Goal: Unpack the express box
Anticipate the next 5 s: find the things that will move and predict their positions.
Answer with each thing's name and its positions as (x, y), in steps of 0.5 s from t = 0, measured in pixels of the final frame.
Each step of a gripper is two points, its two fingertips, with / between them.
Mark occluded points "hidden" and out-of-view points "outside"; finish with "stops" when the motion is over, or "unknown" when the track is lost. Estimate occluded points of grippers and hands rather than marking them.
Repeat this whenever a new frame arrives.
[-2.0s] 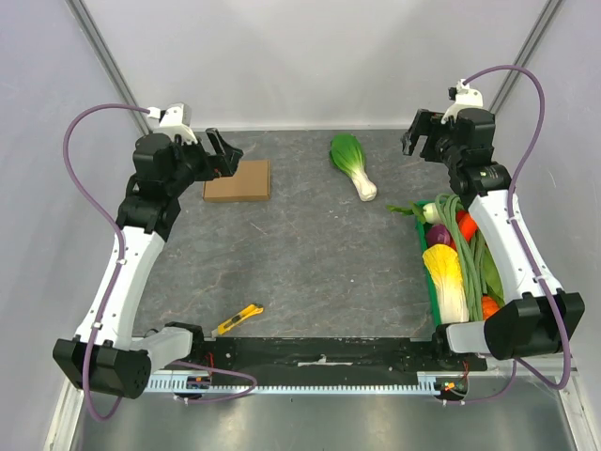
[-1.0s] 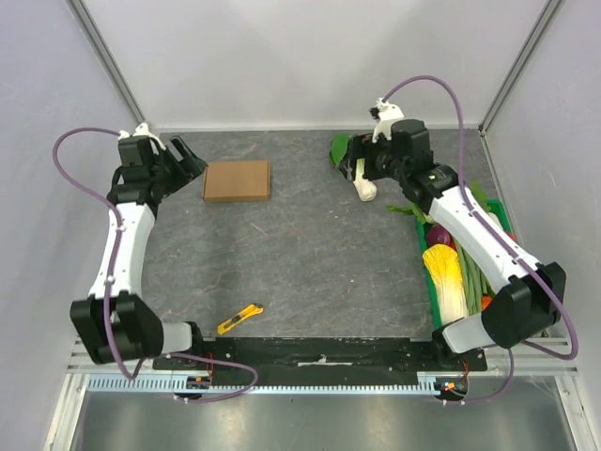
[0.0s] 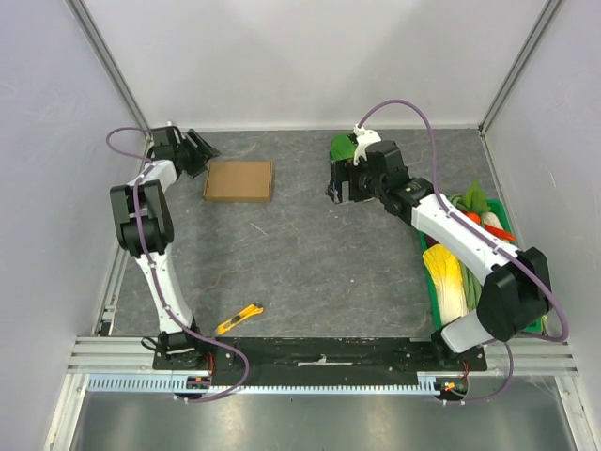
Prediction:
brown cardboard box: (239, 181) (253, 192) (296, 240) (298, 245) (298, 245) (297, 244) (296, 243) (296, 242) (299, 241) (312, 229) (315, 229)
robot's left gripper: (208, 167)/(220, 153) (224, 185)/(236, 176) (258, 232)/(271, 223) (254, 196)/(271, 189) (270, 221)/(283, 213) (271, 249)/(282, 241) (269, 244)/(280, 236) (268, 245)/(280, 236) (275, 241)/(280, 237) (297, 220)/(302, 217) (308, 216)/(312, 214)
robot's right gripper: (328, 191)/(354, 185) (327, 196)/(353, 190) (322, 202)/(342, 198) (310, 253)/(310, 253) (319, 265)/(319, 265) (325, 240)/(325, 240) (321, 231)/(340, 227) (318, 234)/(319, 234) (320, 237)/(320, 237) (327, 235)/(327, 235) (332, 233)/(336, 233)

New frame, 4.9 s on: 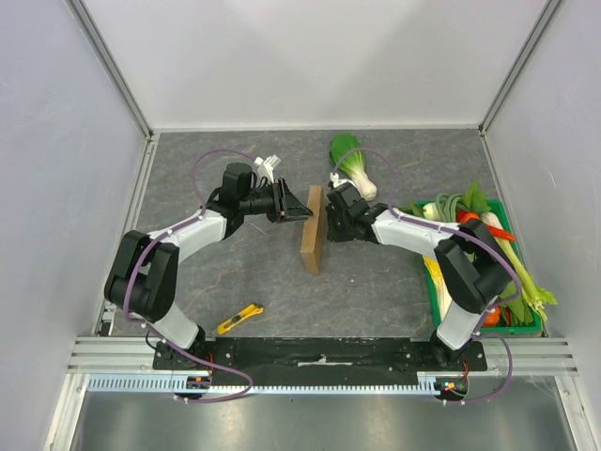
brown cardboard box: (314, 229) (324, 230) (320, 231) (319, 231) (311, 231) (277, 223) (267, 230) (274, 236) stops
robot's left gripper: (308, 216)/(312, 214) (308, 216)/(313, 214) (301, 218)/(308, 216) (279, 220)/(290, 217) (250, 219)/(267, 215) (221, 227)/(245, 220) (212, 231)/(241, 224) (213, 231)/(242, 224) (199, 225)/(230, 216) (185, 227)/(208, 210) (197, 243)/(217, 225)
robot's right gripper: (329, 236)/(334, 236) (333, 205)/(350, 205) (316, 207)/(344, 205) (305, 213)/(330, 211) (308, 224)/(319, 223) (274, 208)/(284, 209) (266, 222)/(274, 223) (287, 224)/(315, 223) (274, 240)/(294, 222) (241, 318)/(244, 289) (246, 319)/(246, 290)

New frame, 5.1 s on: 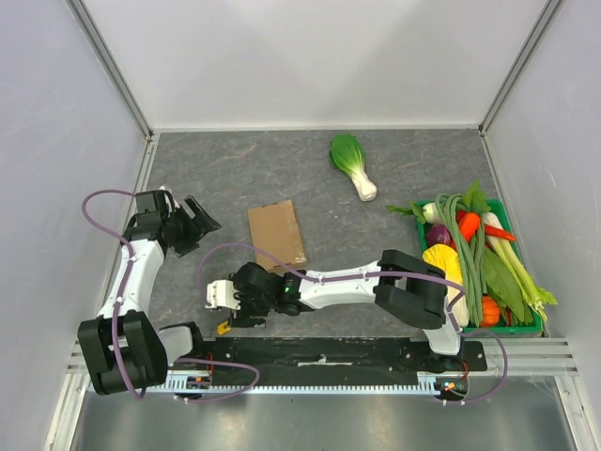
yellow utility knife: (239, 319) (239, 315) (239, 310) (241, 298) (241, 278) (265, 241) (260, 235) (257, 236) (253, 228) (250, 196) (248, 190)
robot's left gripper: (199, 243)/(219, 226) (204, 243)/(222, 226) (206, 242)/(224, 226) (207, 243)/(225, 227) (207, 242)/(224, 226) (231, 245)/(242, 231) (244, 233)/(248, 224) (250, 229)/(250, 228) (248, 221)/(248, 221) (240, 186)/(240, 186) (239, 183)/(239, 183)
robot's right gripper: (246, 319)/(245, 291) (244, 311)/(245, 286) (255, 304)/(256, 295) (264, 300)/(266, 291) (268, 277)/(272, 268) (283, 246)/(289, 239) (279, 240)/(285, 233) (276, 242)/(282, 234) (270, 237)/(296, 217) (266, 195)/(290, 191) (252, 192)/(260, 189)

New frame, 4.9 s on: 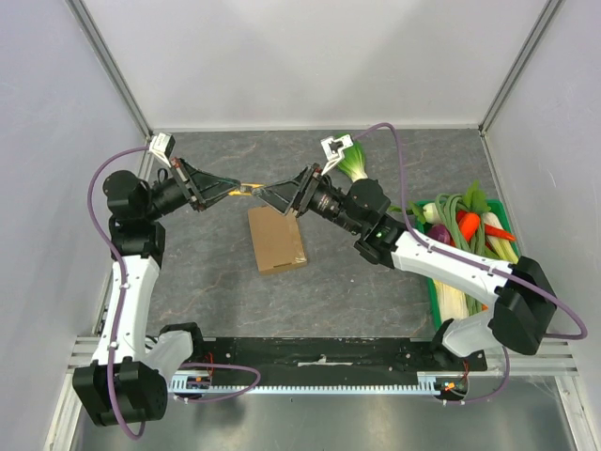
yellow utility knife: (248, 190) (247, 194) (250, 192) (253, 189) (252, 192) (251, 193) (250, 193) (252, 191) (265, 178) (269, 181) (269, 187)
robot's left gripper: (239, 182)/(239, 182) (240, 187)/(240, 184) (241, 193)/(241, 191) (241, 194)/(241, 194) (240, 190)/(240, 189) (240, 189)/(240, 189) (240, 190)/(240, 190) (240, 192)/(241, 190) (243, 199)/(244, 195) (241, 190)/(242, 187) (242, 187)/(242, 186)
robot's right gripper: (253, 191)/(262, 188) (252, 193)/(252, 193) (263, 192)/(264, 192) (266, 191)/(266, 191) (263, 193)/(263, 193) (257, 196)/(260, 197) (254, 194)/(256, 194) (256, 192)/(256, 192) (277, 176)/(277, 176) (278, 182)/(278, 182) (276, 186)/(276, 186)

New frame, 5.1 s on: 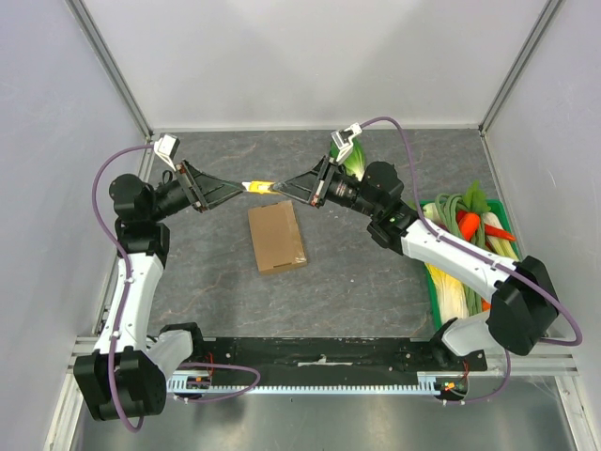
yellow utility knife: (269, 188) (276, 186) (293, 183) (310, 198) (308, 211) (304, 213) hidden hidden hidden hidden hidden
robot's left gripper: (242, 187)/(242, 185) (242, 189)/(242, 189) (236, 194)/(238, 188) (245, 226)/(262, 214) (250, 237)/(272, 226) (252, 241)/(271, 232) stops
robot's right gripper: (275, 187)/(276, 187) (277, 189)/(277, 189) (297, 181)/(297, 182) (307, 201)/(308, 201) (307, 210)/(308, 210) (304, 212)/(305, 212) (305, 215)/(306, 215) (302, 208)/(303, 208) stops

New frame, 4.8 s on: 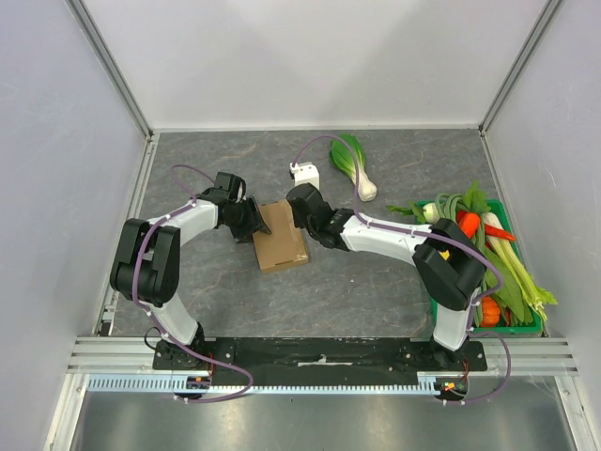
robot's right gripper: (300, 208)/(301, 208) (300, 207)/(301, 207) (300, 207)/(301, 207) (301, 208)/(301, 208) (301, 208)/(301, 208) (301, 208)/(302, 208) (301, 214)/(301, 213) (302, 217)/(303, 217) (309, 223)/(309, 223) (313, 228)/(314, 228) (308, 217)/(309, 217)

